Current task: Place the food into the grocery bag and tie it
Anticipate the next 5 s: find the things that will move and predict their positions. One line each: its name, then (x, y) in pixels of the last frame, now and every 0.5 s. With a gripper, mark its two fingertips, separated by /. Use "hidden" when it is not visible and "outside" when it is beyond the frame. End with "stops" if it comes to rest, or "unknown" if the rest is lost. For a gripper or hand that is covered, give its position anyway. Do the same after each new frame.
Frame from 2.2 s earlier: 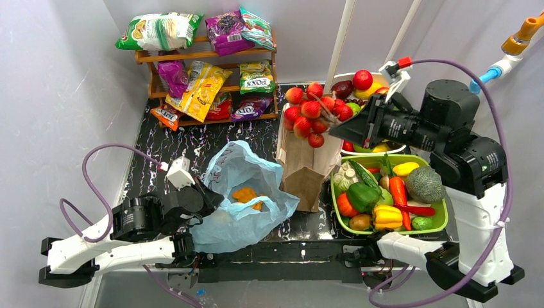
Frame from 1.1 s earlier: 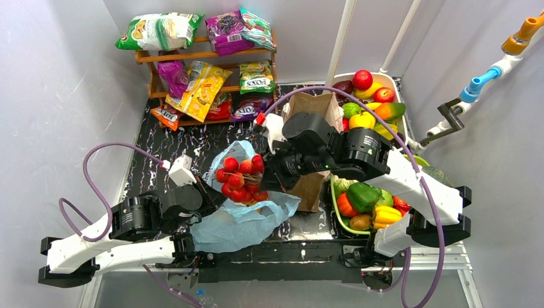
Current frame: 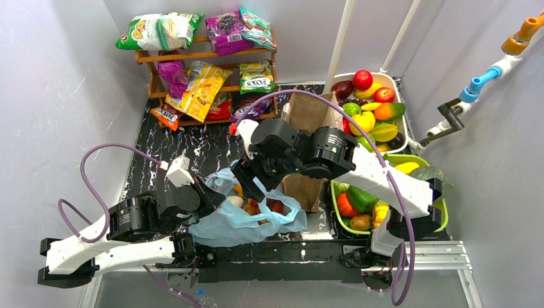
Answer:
round yellow fruit: (362, 123) hidden (362, 123) (362, 123) (361, 124) (360, 124) (360, 124) (361, 122) (363, 118) (340, 115) (308, 136)
robot's left gripper: (225, 196)/(225, 196) (223, 198)/(223, 198) (218, 201)/(218, 201) (215, 203)/(215, 203) (215, 205)/(215, 205) (214, 206)/(214, 206) (212, 207)/(212, 207) (211, 206)/(211, 206) (216, 204)/(216, 204) (219, 203)/(219, 203) (225, 200)/(225, 200)
robot's right gripper: (244, 195)/(260, 175) (263, 149)/(287, 134) (336, 96)/(365, 101) (349, 101)/(370, 116) (351, 105)/(368, 124) (353, 116)/(367, 136) (357, 115)/(369, 133) (360, 112)/(372, 129) (351, 107)/(365, 123) (322, 111)/(337, 121) (283, 155)/(298, 149)

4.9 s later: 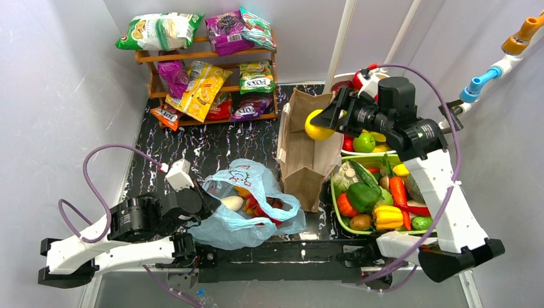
red lychee bunch: (263, 209) (262, 209) (262, 209) (264, 209) (266, 209) (266, 211) (267, 212) hidden hidden (247, 225) (246, 228)
round yellow fruit: (320, 125) (274, 167) (244, 189) (238, 195) (251, 207) (224, 227) (218, 231) (218, 231) (216, 231) (210, 231) (215, 229)
light blue plastic bag: (245, 206) (245, 206) (245, 208) (245, 209) (245, 209) (243, 206) (240, 205) (239, 204) (236, 205) (227, 209) (226, 210)
robot's left gripper: (220, 202)/(220, 202) (228, 198)/(228, 198) (226, 196)/(226, 196) (225, 196)/(225, 196) (222, 197)/(222, 197) (217, 198)/(217, 198) (213, 197)/(213, 197) (210, 198)/(210, 198) (210, 198)/(210, 198) (198, 186)/(198, 186) (213, 172)/(221, 173)
robot's right gripper: (312, 120)/(328, 126) (265, 172)/(281, 161) (233, 192)/(251, 177) (228, 204)/(246, 184) (228, 185)/(232, 181) (250, 205)/(267, 184) (264, 222)/(279, 200) (273, 232)/(283, 208) (269, 226)/(269, 225) (266, 229)/(266, 229) (252, 219)/(252, 219)

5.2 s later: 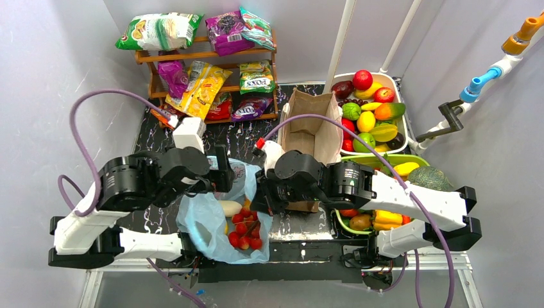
red lychee bunch: (246, 230) (247, 229) (247, 226) (247, 225) (247, 225) (247, 225) (246, 219) (242, 203) (245, 209) (245, 216) (246, 216)
light blue plastic bag: (225, 211) (232, 206) (234, 203) (236, 202) (236, 202) (235, 202) (234, 198) (230, 190) (233, 199) stops
robot's left gripper: (204, 173)/(234, 175) (209, 201)/(236, 197) (193, 215)/(214, 211) (200, 225)/(222, 221) (181, 223)/(197, 216) (199, 231)/(210, 229) (212, 207)/(212, 207) (206, 167)/(206, 167) (211, 178)/(213, 178) (188, 191)/(200, 194) (210, 192)/(226, 199)
robot's right gripper: (251, 206)/(251, 206) (260, 196)/(260, 196) (261, 175)/(261, 175) (261, 173)/(261, 173) (262, 175)/(262, 175) (260, 175)/(260, 175) (254, 177)/(254, 177) (251, 162)/(251, 162) (244, 188)/(244, 188) (235, 198)/(235, 198) (239, 196)/(239, 196)

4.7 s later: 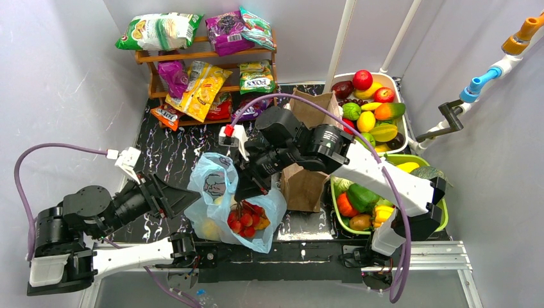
robot's left gripper: (188, 190)/(200, 194) (210, 192)/(226, 199) (198, 187)/(210, 193) (197, 187)/(208, 193) (202, 188)/(212, 193) (207, 190)/(218, 195) (215, 183)/(225, 192) (225, 179)/(235, 191) (224, 174)/(236, 191) (219, 169)/(235, 190) (228, 170)/(240, 186)
robot's right gripper: (235, 198)/(235, 198) (239, 196)/(239, 196) (246, 196)/(246, 196) (264, 182)/(264, 182) (252, 184)/(252, 184) (236, 189)/(236, 189) (232, 192)/(232, 192) (231, 192)/(231, 192) stops

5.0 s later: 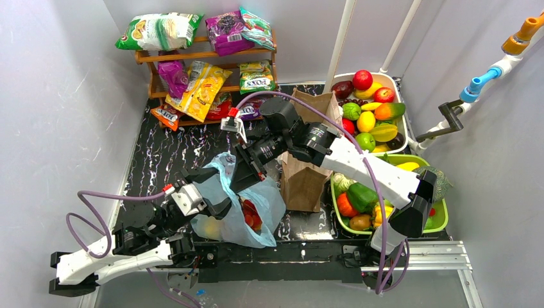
robot's left gripper: (224, 167)/(240, 188) (235, 177)/(238, 183) (239, 181)/(239, 181) (241, 181)/(241, 181) (240, 179)/(240, 179) (239, 179)/(239, 179) stops
robot's right gripper: (228, 194)/(228, 194) (225, 190)/(225, 190) (227, 187)/(227, 187) (233, 196)/(234, 190) (255, 178)/(260, 171) (259, 177)/(262, 174) (254, 180)/(255, 179) (243, 194)/(244, 193) (241, 206)/(241, 203) (234, 203)/(236, 198) (229, 210)/(230, 204)

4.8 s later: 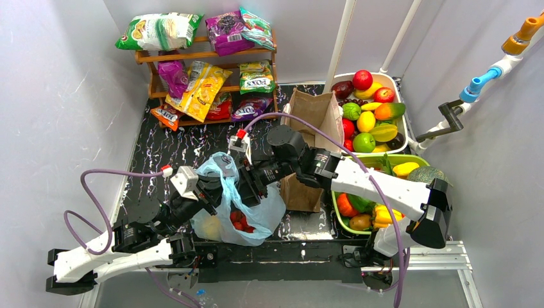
red lychee bunch: (241, 220) (238, 221) (234, 222) (229, 224) (228, 223) (232, 218) (235, 216) (237, 219) (243, 209) hidden hidden
round yellow fruit: (211, 226) (209, 226) (206, 226) (202, 225) (200, 225) (201, 225) (201, 225) (201, 225) (204, 225) (215, 232) (221, 231)
robot's left gripper: (235, 178)/(235, 178) (233, 174)/(233, 174) (230, 170)/(230, 170) (221, 167)/(221, 167) (218, 166)/(218, 166) (220, 169)/(220, 169) (222, 173)/(222, 173) (223, 173)/(223, 173) (229, 183)/(229, 183) (234, 205)/(234, 205) (240, 218)/(240, 218)
robot's right gripper: (229, 210)/(230, 205) (225, 214)/(225, 207) (214, 206)/(216, 200) (204, 202)/(207, 198) (202, 197)/(205, 196) (210, 182)/(211, 182) (214, 184)/(214, 184) (231, 181)/(231, 181) (236, 166)/(236, 166) (243, 153)/(243, 153) (250, 151)/(250, 151)

